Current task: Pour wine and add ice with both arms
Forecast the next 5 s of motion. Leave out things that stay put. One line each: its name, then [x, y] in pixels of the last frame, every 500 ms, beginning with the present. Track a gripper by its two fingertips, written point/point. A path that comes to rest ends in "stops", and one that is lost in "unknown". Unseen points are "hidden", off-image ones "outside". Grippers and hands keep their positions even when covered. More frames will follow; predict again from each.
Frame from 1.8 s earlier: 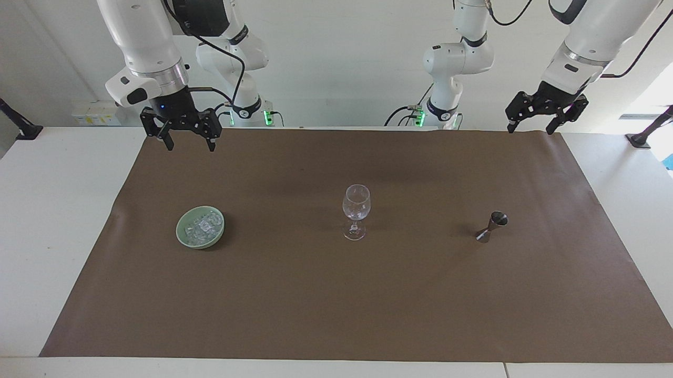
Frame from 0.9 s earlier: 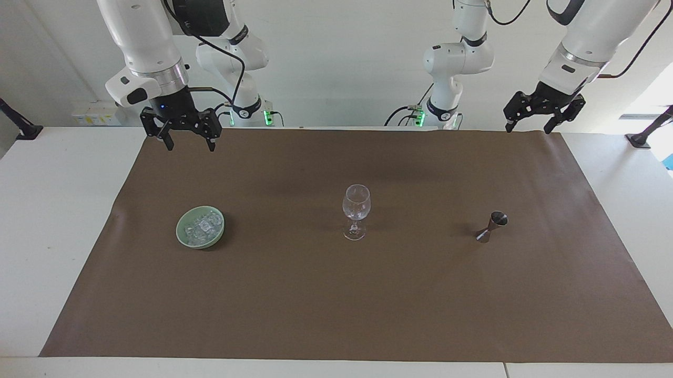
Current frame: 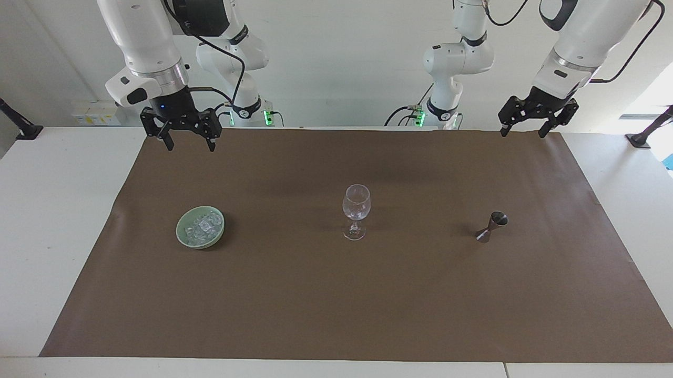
robot's left gripper: [505, 134]/[540, 135] [502, 134]/[532, 130] [506, 150]/[521, 135] [516, 172]/[514, 149] [526, 191]/[512, 166] [532, 203]/[509, 180] [527, 210]/[502, 188] [520, 214]/[494, 194] [519, 225]/[491, 208] [509, 232]/[481, 217] [504, 235]/[476, 220]

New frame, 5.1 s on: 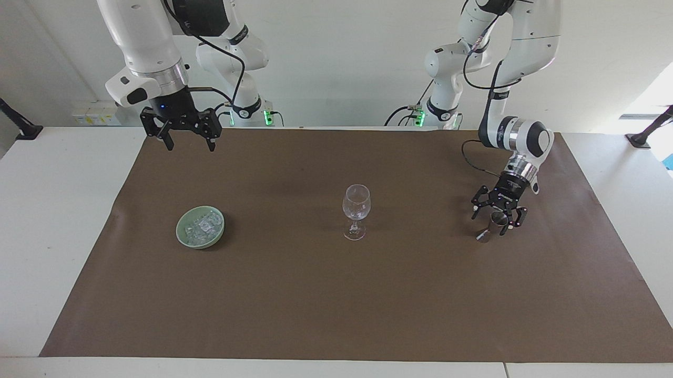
metal jigger: [492, 227] [492, 227] [492, 227] [492, 227] [491, 226] [490, 226] [490, 227] [494, 228] [474, 226] [444, 219] [413, 209]
robot's left gripper: [502, 236]/[475, 221] [495, 236]/[476, 226] [494, 236]/[479, 228] [494, 236]/[479, 228] [493, 235]/[481, 229] [491, 234]/[485, 231] [492, 235]/[485, 231] [497, 237]/[489, 233] [478, 236]/[471, 232] [445, 230]/[438, 226] [415, 220]/[407, 216]

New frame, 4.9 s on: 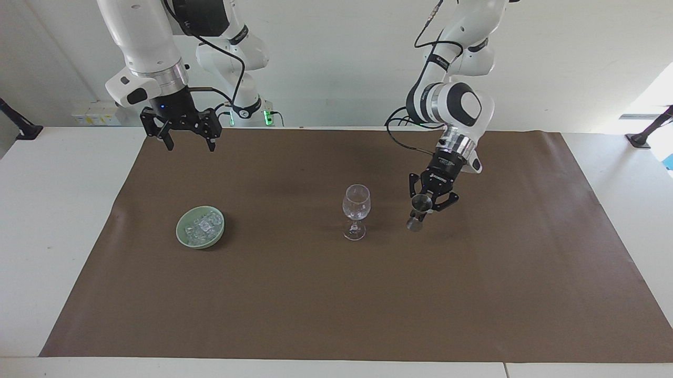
metal jigger: [419, 211] [388, 200] [388, 200] [384, 199] stops
robot's left gripper: [423, 223]/[415, 219] [393, 212]/[386, 207] [392, 211]/[385, 207] [386, 209]/[380, 205] stops

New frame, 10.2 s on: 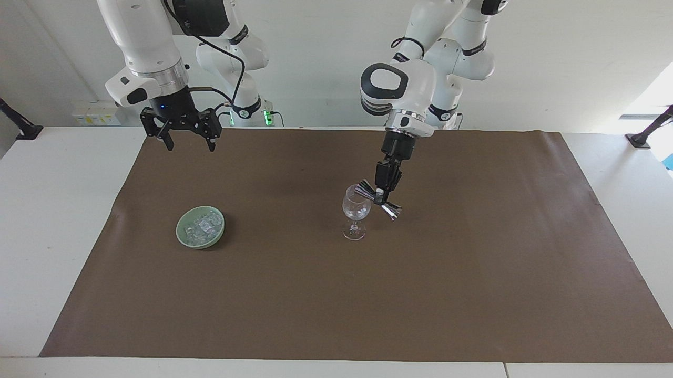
metal jigger: [377, 200] [375, 200] [375, 200] [375, 199] [376, 199] [387, 200] [400, 204] [427, 207] [448, 205] [466, 206] [489, 204]
robot's left gripper: [379, 206]/[381, 206] [376, 205]/[379, 206] [376, 205]/[379, 206] [376, 205]/[379, 206] [377, 205]/[378, 205] [390, 207]/[389, 207] [403, 212]/[400, 211] [435, 216]/[428, 213] [453, 215]/[445, 212] [469, 215]/[461, 211] [489, 214]/[482, 209]

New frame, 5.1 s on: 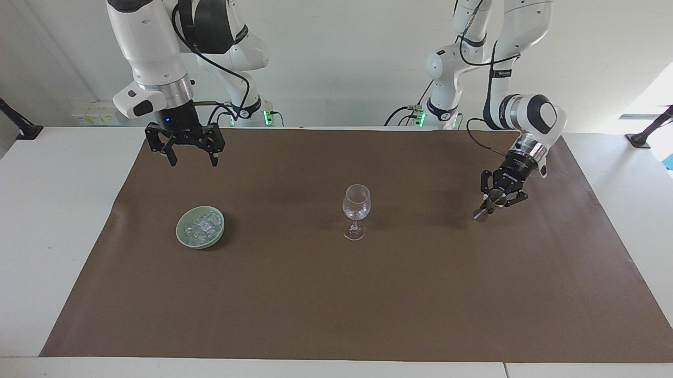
metal jigger: [491, 204] [494, 213] [499, 214] [498, 215] stops
clear ice cube: [202, 227] [202, 227] [202, 227] [202, 227] [202, 227] [202, 227] [202, 227] [202, 227] [199, 223] [197, 213] [201, 194]
robot's left gripper: [491, 214]/[484, 210] [493, 222]/[487, 218] [500, 223]/[494, 219] [498, 224]/[492, 220] [500, 227]/[493, 223] [498, 229]/[491, 225] [498, 229]/[491, 224] [507, 231]/[484, 215] [519, 223]/[496, 204] [539, 212]/[523, 193] [569, 202]/[558, 183]
robot's right gripper: [176, 163]/[214, 164] [182, 184]/[218, 184] [184, 198]/[218, 199] [186, 209]/[218, 211] [185, 217]/[215, 219] [186, 221]/[216, 223] [189, 225]/[217, 226] [191, 227]/[215, 228] [198, 228]/[208, 229] [191, 215]/[202, 215] [201, 194]/[212, 194]

